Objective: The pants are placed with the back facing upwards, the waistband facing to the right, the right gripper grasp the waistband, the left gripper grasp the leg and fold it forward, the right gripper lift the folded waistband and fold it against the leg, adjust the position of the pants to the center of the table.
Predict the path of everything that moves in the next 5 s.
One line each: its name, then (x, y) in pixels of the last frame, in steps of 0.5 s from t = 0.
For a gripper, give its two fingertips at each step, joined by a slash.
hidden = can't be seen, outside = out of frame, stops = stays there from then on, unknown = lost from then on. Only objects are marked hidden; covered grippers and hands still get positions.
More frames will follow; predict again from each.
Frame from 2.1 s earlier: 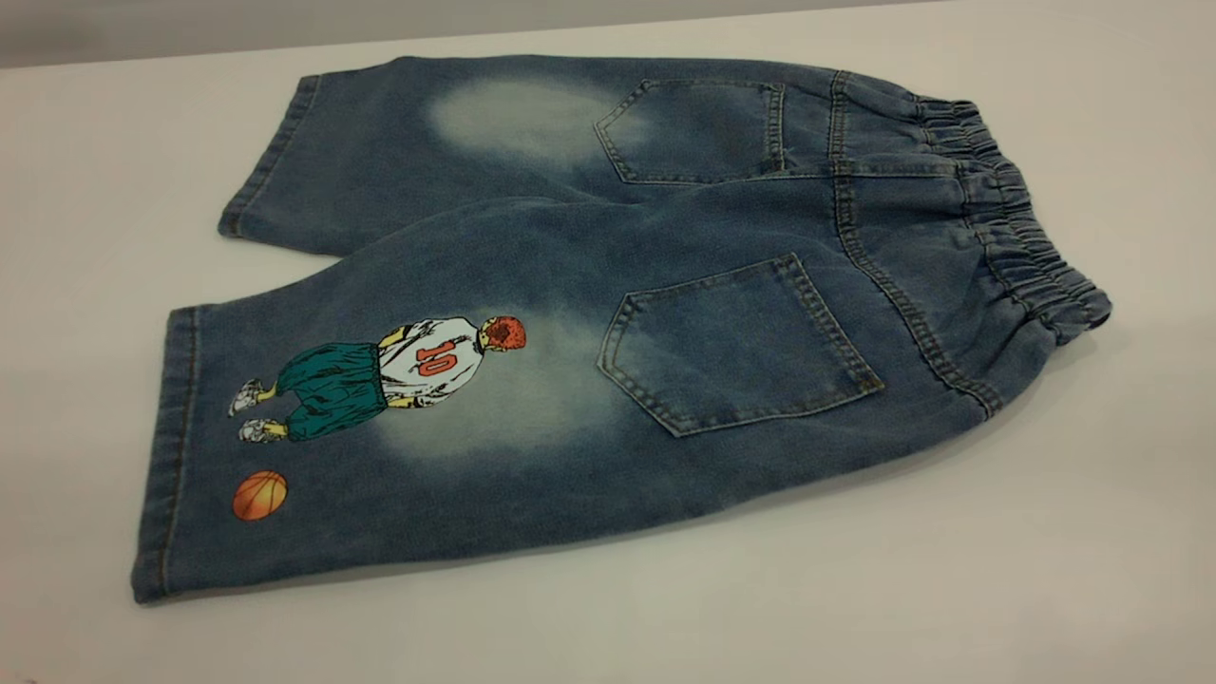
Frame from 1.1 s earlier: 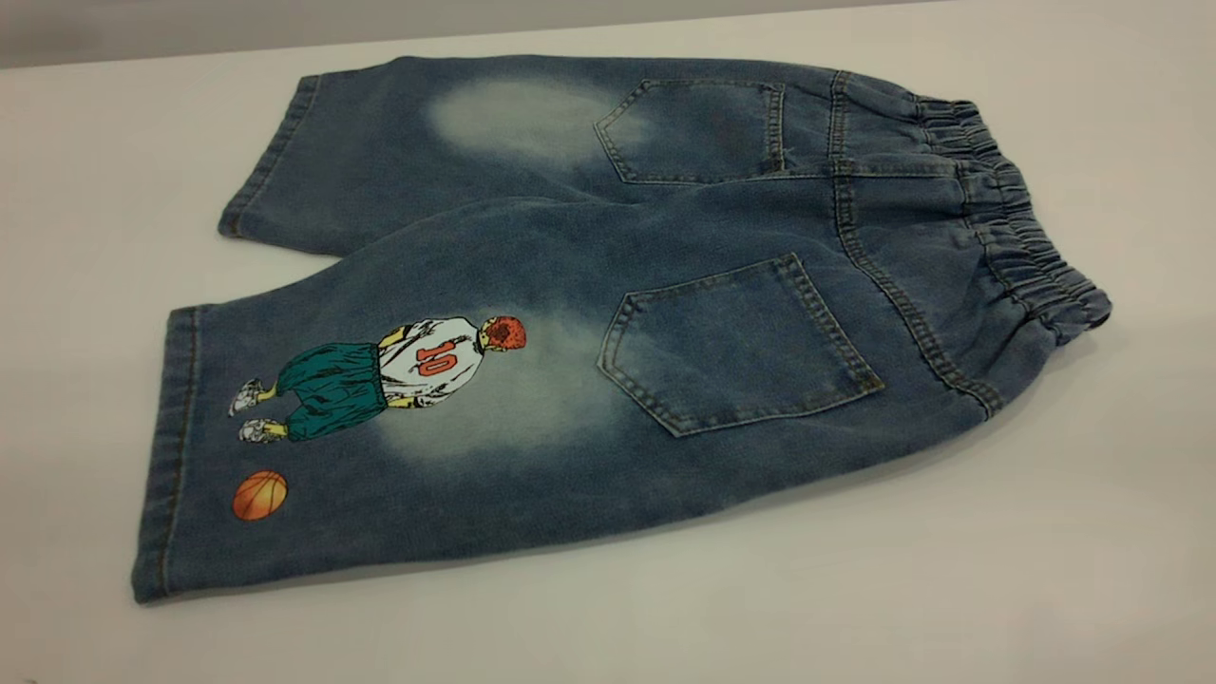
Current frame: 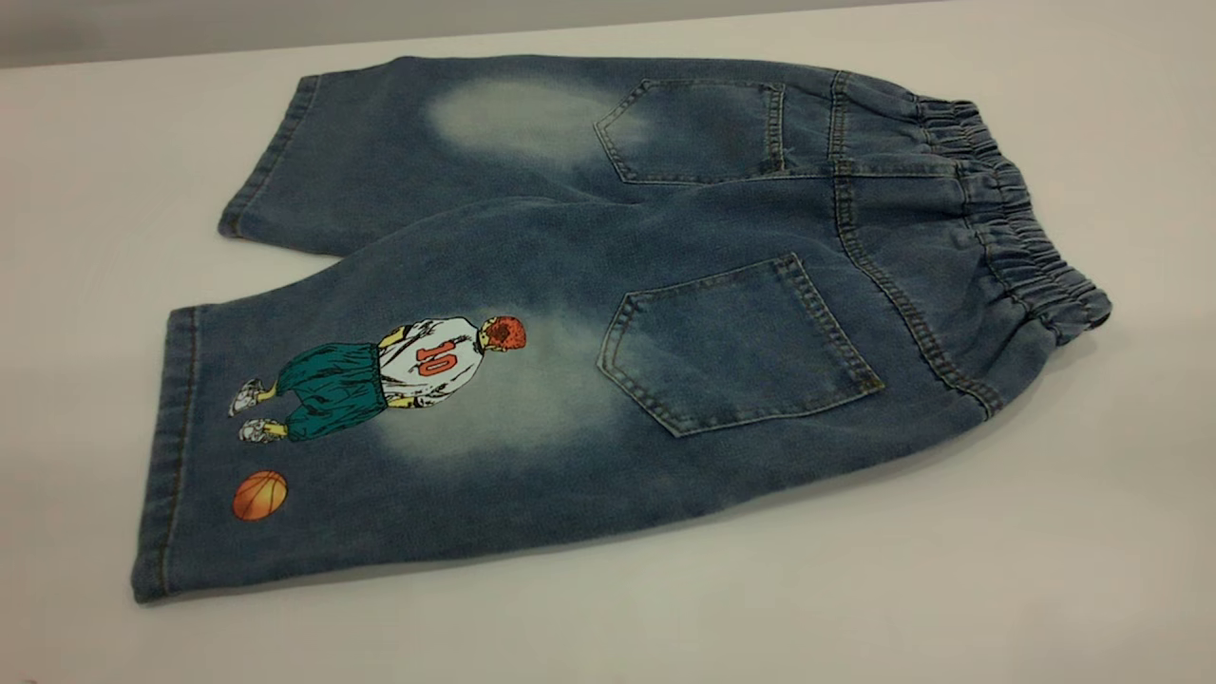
robot's left gripper: outside outside outside outside (98, 81)/(144, 100) (239, 229)/(282, 253) (224, 355)/(265, 380) (128, 427)/(173, 456) (116, 464)/(162, 495) (116, 464)/(162, 495) (117, 507)/(162, 538)
robot's right gripper: outside outside outside outside outside (1116, 200)/(1179, 207) (1125, 173)/(1173, 205) (1125, 247)/(1176, 277) (1103, 307)/(1153, 339) (1079, 314)/(1126, 349) (1071, 309)/(1110, 340)

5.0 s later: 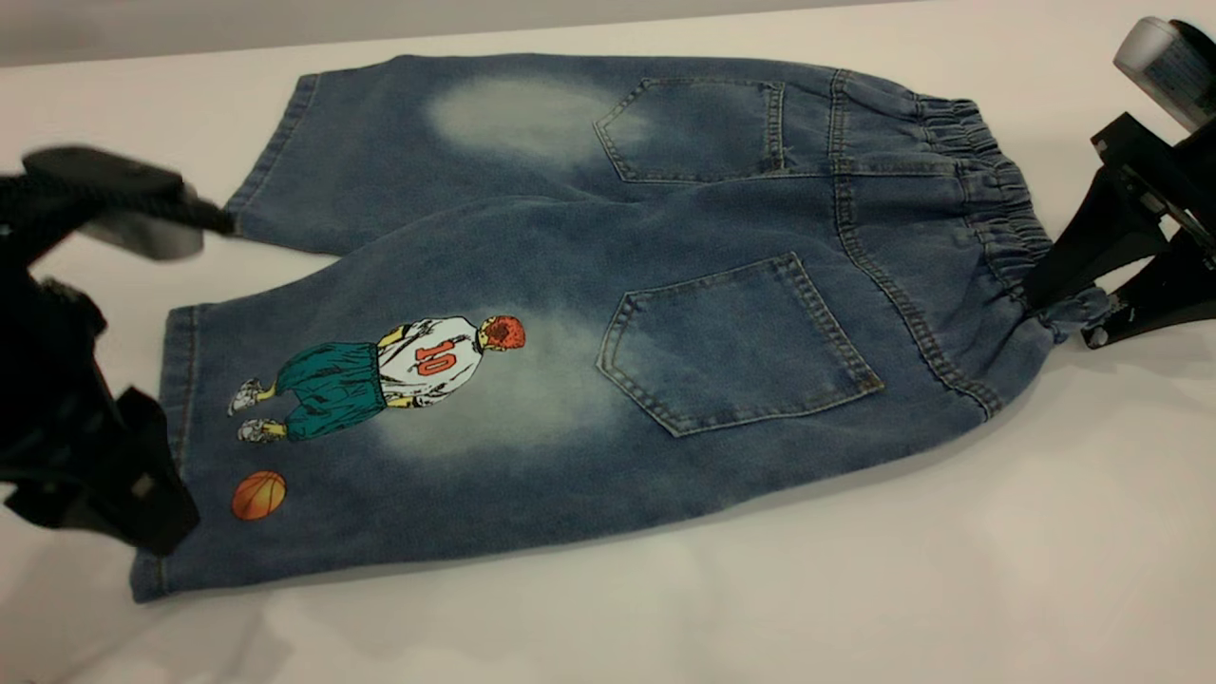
blue denim pants: (589, 313) (589, 313) (589, 313) (588, 313) (585, 315) (598, 323) (589, 213) (623, 128) (644, 130) (642, 156) (636, 175)
robot's left gripper: (117, 507)/(162, 538) (129, 561)/(174, 592) (134, 594)/(179, 624) (162, 599)/(171, 605) (159, 605)/(167, 611) (115, 569)/(123, 575) (25, 155)/(37, 159) outside outside (256, 43)/(264, 45) (265, 67)/(275, 69)
robot's right gripper: (1071, 309)/(1110, 340) (1063, 298)/(1100, 329) (1059, 291)/(1095, 322) (1061, 293)/(1082, 312) (1062, 295)/(1064, 297) (1088, 265)/(1091, 269) (1136, 108)/(1138, 113) outside (1123, 17)/(1122, 23) (1106, 151)/(1106, 156) (1085, 147)/(1085, 155)

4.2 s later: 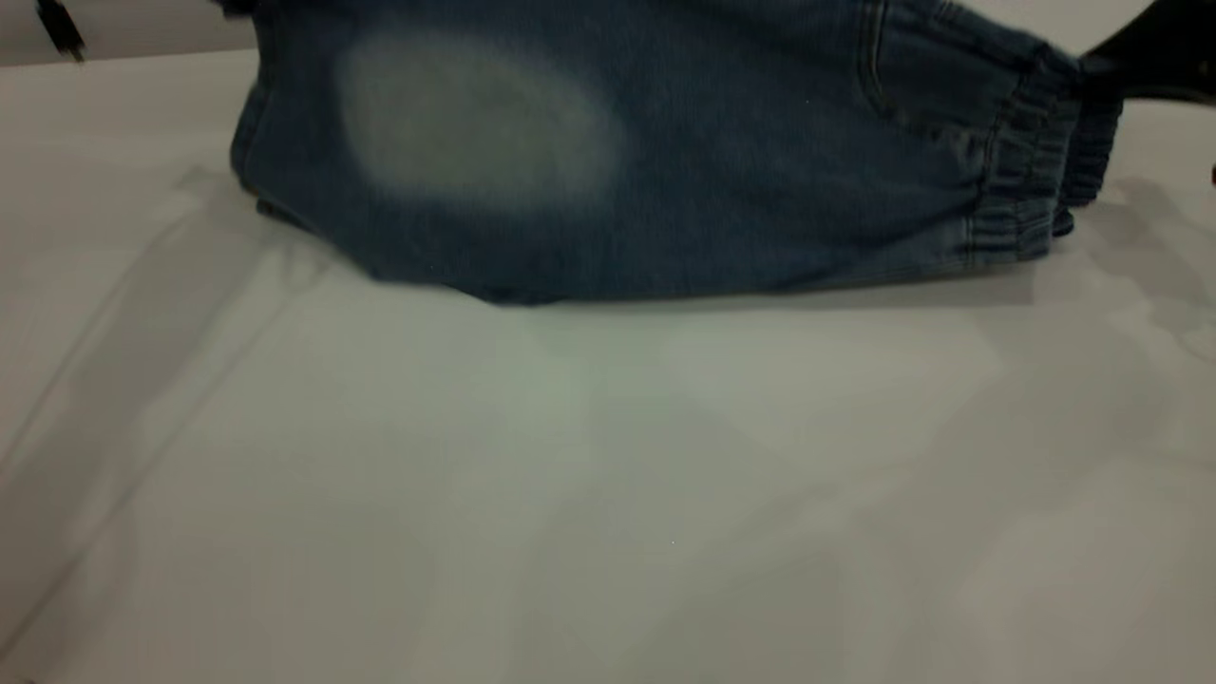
blue denim pants: (646, 144) (640, 164) (633, 183) (627, 201) (627, 201) (627, 201) (627, 201) (627, 201) (624, 199) (632, 196) (651, 193)
robot's left gripper: outside (260, 51)/(268, 53) (255, 60)/(278, 68) (243, 66)/(291, 84) (322, 61)/(367, 82) (351, 68)/(397, 88) (356, 76)/(401, 96) (355, 76)/(401, 97) (368, 78)/(413, 99) (449, 139)/(490, 163) (559, 205)/(596, 233)
robot's right gripper: (1123, 76)/(1122, 82) (1089, 166)/(1089, 171) (1081, 107)/(1082, 126) outside/(1061, 62) (1019, 124)/(1038, 204) (1035, 221)/(1067, 282) (1035, 200)/(1083, 266) (1008, 196)/(1048, 281) (998, 185)/(1024, 260) (1007, 224)/(1017, 251) (993, 129)/(994, 141)

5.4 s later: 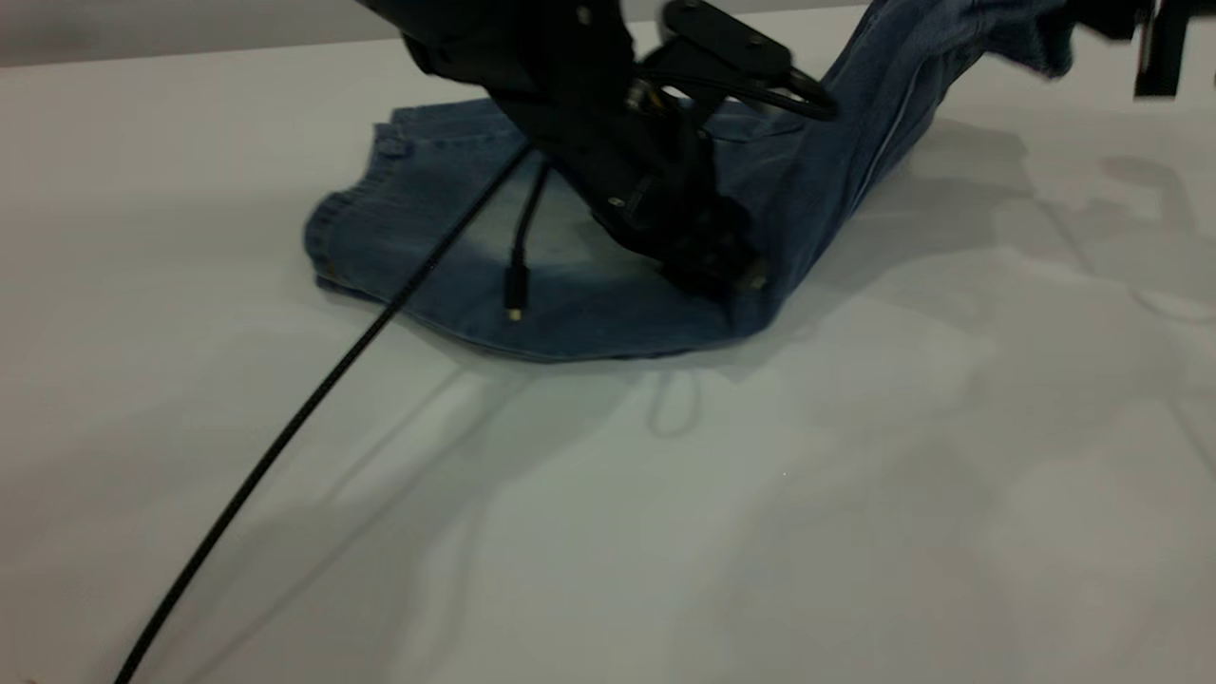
blue denim pants: (669, 190) (686, 198) (703, 205) (707, 198) (752, 201) (728, 211) (701, 225) (667, 251) (650, 262) (633, 273) (627, 277)
robot's left gripper: (685, 280)/(724, 312) (773, 249)/(816, 279) (699, 201)/(737, 231) (547, 226)/(580, 257) (624, 274)/(656, 303) (609, 166)/(639, 195) outside outside outside outside outside
robot's right gripper: outside outside outside outside outside outside outside outside (579, 181)/(590, 185) (541, 188)/(593, 198) (549, 190)/(613, 209)

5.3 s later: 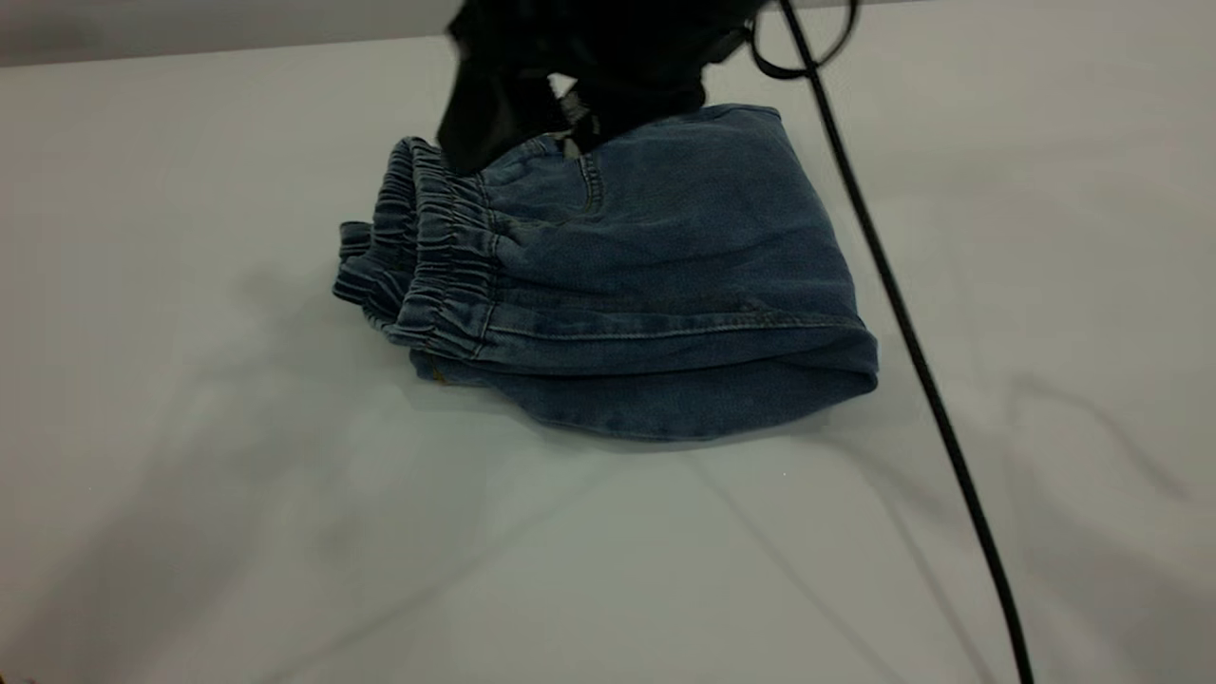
robot's right gripper: (512, 143)/(584, 141) (581, 190)/(653, 162) (640, 186)/(711, 157) (656, 292)/(720, 271) (624, 298)/(689, 283) (640, 296)/(706, 277) (483, 209)/(556, 192) (477, 151)/(539, 115) outside outside outside

